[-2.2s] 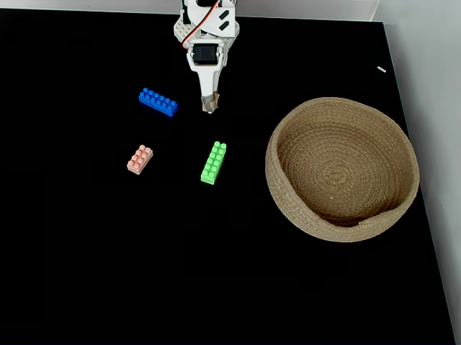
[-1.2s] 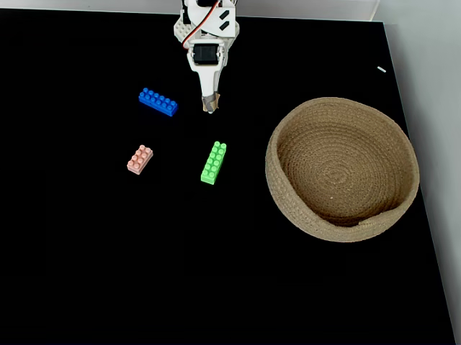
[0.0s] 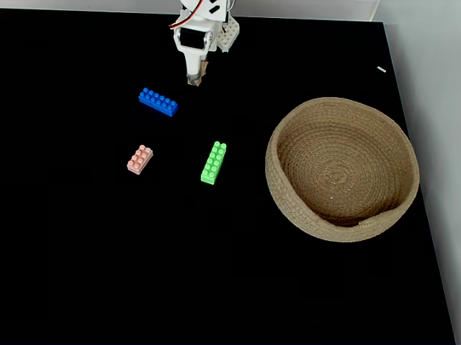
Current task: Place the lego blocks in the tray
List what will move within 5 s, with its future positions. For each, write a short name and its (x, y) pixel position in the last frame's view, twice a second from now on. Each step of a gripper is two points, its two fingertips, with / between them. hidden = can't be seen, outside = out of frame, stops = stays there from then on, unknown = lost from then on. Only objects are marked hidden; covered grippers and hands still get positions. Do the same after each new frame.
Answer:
blue lego block: (158, 102) (158, 102) (158, 102) (158, 102) (158, 102) (161, 100) (158, 102) (200, 114) (276, 132) (332, 147) (313, 154)
white robot gripper: (193, 85)/(202, 75) (142, 103)/(167, 88) (122, 108)/(151, 91) (130, 109)/(159, 91) (136, 109)/(165, 92) (147, 104)/(166, 91) (150, 104)/(162, 94) (194, 118)/(203, 109) (271, 139)/(276, 130) (325, 158)/(331, 146) (284, 170)/(312, 146)

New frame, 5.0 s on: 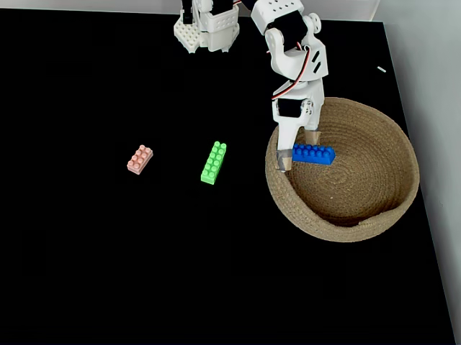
blue lego block: (313, 154) (335, 152) (350, 164) (353, 175) (349, 172) stops
green lego block: (214, 162) (214, 162) (214, 162) (214, 162) (214, 162) (214, 162) (214, 162) (214, 162) (215, 164) (241, 162) (284, 159)
white robot gripper: (284, 170)/(312, 146) (298, 167)/(336, 144) (302, 157)/(348, 138) (275, 155)/(316, 139) (225, 158)/(240, 141) (211, 164)/(188, 138) (228, 168)/(196, 139) (243, 170)/(207, 143) (243, 176)/(211, 152) (263, 170)/(238, 149) (303, 154)/(282, 135)

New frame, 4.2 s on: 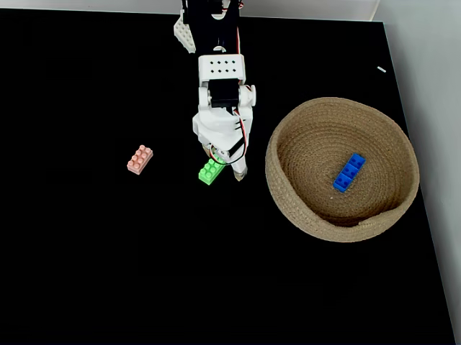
green lego block: (216, 165) (258, 161) (300, 157) (337, 158) (344, 166) stops
white robot gripper: (240, 180)/(211, 157) (279, 164)/(256, 143) (319, 148)/(300, 129) (348, 137)/(334, 120) (290, 142)/(280, 118) (209, 148)/(195, 118) (164, 157)/(144, 127) (141, 168)/(117, 140) (149, 174)/(126, 147) (155, 169)/(132, 149) (157, 160)/(139, 146)

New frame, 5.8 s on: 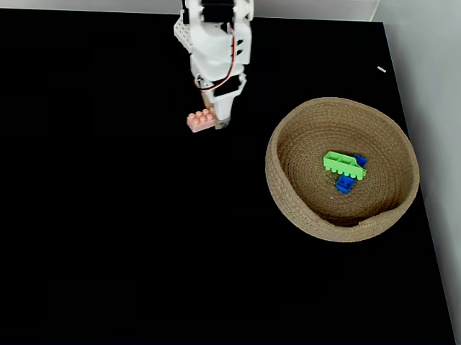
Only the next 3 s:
pink lego block: (203, 120) (287, 131) (310, 171) (304, 196) stops
white robot gripper: (221, 128)/(211, 110) (306, 130)/(293, 119) (324, 140)/(314, 135) (266, 133)/(261, 130) (224, 121)/(222, 118) (211, 114)/(210, 112) (209, 113)/(207, 111)

